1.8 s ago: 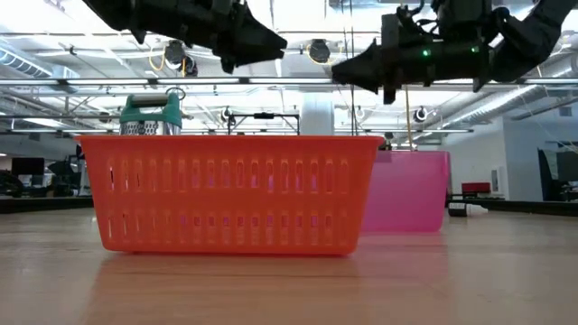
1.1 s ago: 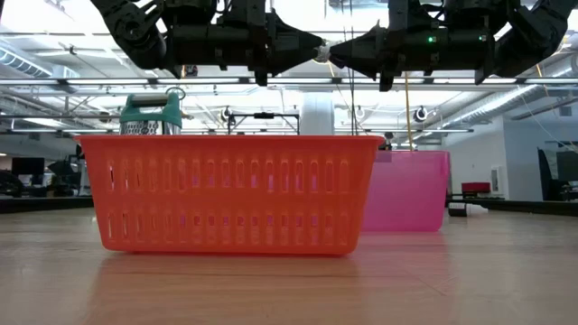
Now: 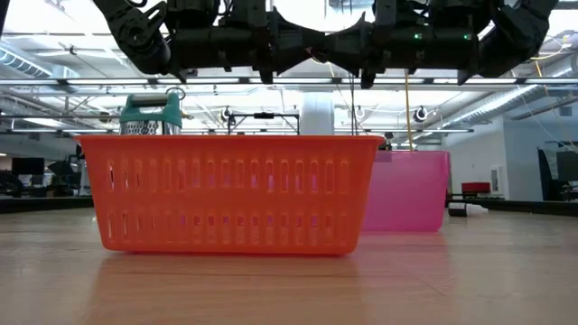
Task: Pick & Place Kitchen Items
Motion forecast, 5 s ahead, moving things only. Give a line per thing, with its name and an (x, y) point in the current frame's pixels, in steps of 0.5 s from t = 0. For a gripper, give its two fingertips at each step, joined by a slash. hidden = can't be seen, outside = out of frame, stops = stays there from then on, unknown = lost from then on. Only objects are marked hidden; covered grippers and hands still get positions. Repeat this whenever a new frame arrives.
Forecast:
small dark bottle with white cap: (318, 51) (319, 51) (320, 50) (321, 74) (322, 87) (323, 85) (322, 81) (322, 75) stops
robot's left gripper: (322, 47)/(324, 36) (323, 46)/(323, 39) (321, 42)/(321, 35) (321, 45)/(320, 37) (318, 45)/(316, 36) (313, 74)/(314, 67) (308, 66)/(309, 61) (310, 78)/(310, 72) (312, 67)/(312, 60) (312, 68)/(312, 61) (315, 74)/(315, 68)
robot's right gripper: (313, 44)/(313, 48) (313, 50)/(313, 54) (314, 63)/(315, 65) (316, 74)/(316, 77) (317, 84)/(318, 86) (319, 78)/(319, 80) (318, 75)/(319, 77) (318, 68)/(318, 71) stops

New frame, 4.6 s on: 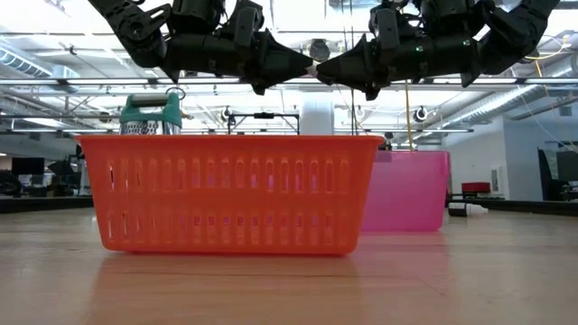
small dark bottle with white cap: (322, 74) (322, 75) (322, 76) (316, 82) (291, 101) hidden hidden hidden hidden hidden hidden
robot's left gripper: (312, 68)/(312, 61) (315, 68)/(316, 62) (315, 66)/(315, 64) (314, 70)/(314, 69) (284, 86)/(284, 85) (274, 111)/(275, 111) (283, 152)/(283, 152) (285, 172)/(285, 173) (287, 172)/(288, 173) (289, 175)/(290, 175) (285, 188)/(286, 190)
robot's right gripper: (318, 69)/(318, 72) (318, 69)/(318, 72) (318, 70)/(318, 73) (317, 67)/(318, 73) (327, 68)/(327, 74) (329, 71)/(330, 77) (330, 75)/(330, 80) (331, 79)/(331, 84) stops

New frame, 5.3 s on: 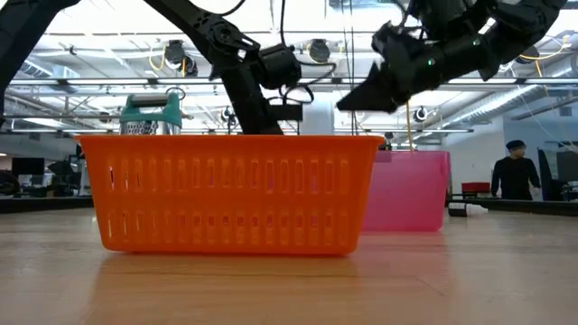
robot's left gripper: (281, 176)/(283, 179) (293, 137)/(296, 137) (301, 132)/(303, 131) (308, 126)/(311, 125) (310, 125)/(312, 123) (309, 125)/(312, 124) (310, 124)/(313, 123) (311, 124)/(313, 123) (311, 124)/(313, 123) (310, 124)/(313, 123) (316, 119)/(318, 118)
robot's right gripper: (338, 105)/(339, 108) (368, 153)/(370, 153) (412, 180)/(413, 180) (422, 198)/(423, 197) (423, 211)/(423, 209) (427, 200)/(427, 199) (414, 191)/(414, 189) (415, 209)/(413, 206) (414, 213)/(414, 212) (397, 174)/(397, 172) (366, 127)/(366, 127)

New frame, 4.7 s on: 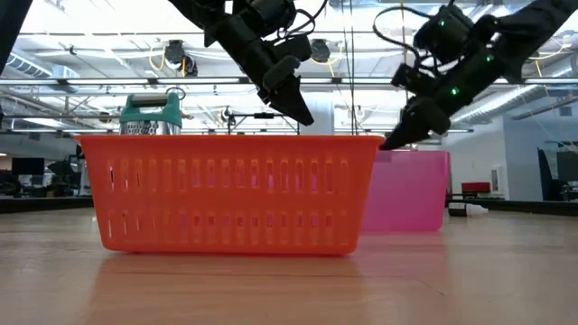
red plastic utensil: hidden hidden (348, 114) (342, 102) (329, 99) (311, 103) (300, 105) hidden hidden hidden hidden
robot's left gripper: (311, 124)/(313, 123) (324, 111)/(326, 111) (331, 102)/(334, 101) (337, 95)/(343, 94) (340, 95)/(343, 93) (333, 101)/(334, 101) (275, 104)/(276, 105) (269, 141)/(271, 141) (275, 151)/(279, 152) stops
robot's right gripper: (381, 147)/(381, 147) (362, 126)/(362, 126) (358, 121)/(358, 121) (351, 107)/(351, 107) (349, 102)/(349, 102) (349, 102)/(349, 103) (356, 116)/(357, 115) (359, 120)/(359, 119) (359, 120)/(359, 120) (370, 135)/(371, 134) (425, 168)/(426, 167)

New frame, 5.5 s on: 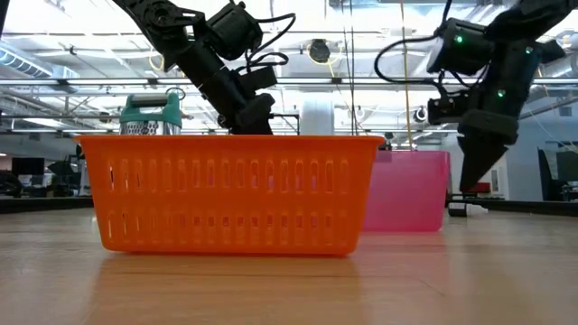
small dark bottle with white cap: (467, 209) (460, 209) (457, 209) (451, 200) hidden (366, 107) (348, 101) (330, 94) (320, 91) (319, 94) (314, 98)
robot's left gripper: (273, 150)/(280, 152) (273, 150)/(280, 152) (277, 146)/(285, 147) (278, 146)/(285, 146) (280, 144)/(286, 145) (298, 121)/(303, 124) (304, 80)/(308, 88) (308, 86)/(311, 97) (315, 87)/(318, 101) (316, 92)/(318, 99) (316, 100)/(316, 103)
robot's right gripper: (465, 189)/(466, 189) (469, 209)/(469, 209) (470, 214)/(470, 214) (462, 205)/(462, 205) (411, 147)/(411, 147) (367, 114)/(367, 114) (339, 115)/(340, 115) (323, 97)/(324, 98) (321, 97)/(322, 98) (322, 98)/(323, 99) (323, 103)/(323, 104)

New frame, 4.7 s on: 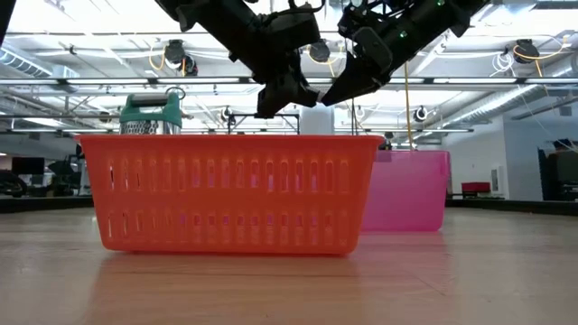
small dark bottle with white cap: (319, 96) (307, 100) hidden hidden hidden hidden hidden hidden hidden hidden hidden
robot's left gripper: (317, 96)/(318, 100) (313, 100)/(313, 103) (279, 131)/(280, 134) (271, 156)/(272, 158) (272, 156)/(273, 159) (275, 151)/(279, 157) stops
robot's right gripper: (323, 102)/(323, 103) (323, 104)/(325, 106) (334, 116)/(336, 117) (349, 129)/(350, 129) (382, 152)/(382, 151) (407, 179)/(407, 177) (415, 192)/(413, 191) (410, 204)/(408, 203) (400, 201)/(399, 200) stops

